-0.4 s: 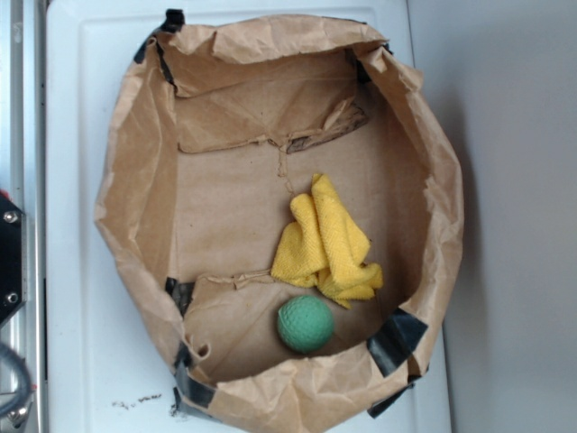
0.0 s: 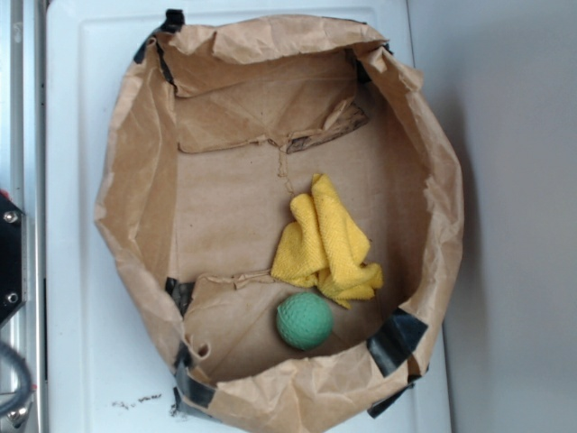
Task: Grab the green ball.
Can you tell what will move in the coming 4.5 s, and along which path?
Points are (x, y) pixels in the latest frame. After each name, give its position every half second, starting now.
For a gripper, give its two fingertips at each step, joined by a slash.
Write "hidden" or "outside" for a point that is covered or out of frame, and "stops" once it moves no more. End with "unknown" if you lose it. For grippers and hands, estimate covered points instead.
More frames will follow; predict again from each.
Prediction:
green ball: (304, 320) (304, 320) (304, 320) (304, 320) (304, 320) (308, 321) (312, 322) hidden hidden (290, 253)
yellow cloth: (326, 245) (326, 245) (326, 245) (326, 245) (326, 245) (329, 247) (332, 249) (357, 255) (358, 252) (349, 251)
black robot gripper: outside outside (95, 257)/(185, 233) (158, 262)/(247, 240) (263, 269)/(350, 251) (263, 290)/(352, 274) (263, 311)/(355, 297) (294, 321)/(359, 307) (302, 318)/(358, 299) (267, 266)/(323, 244)

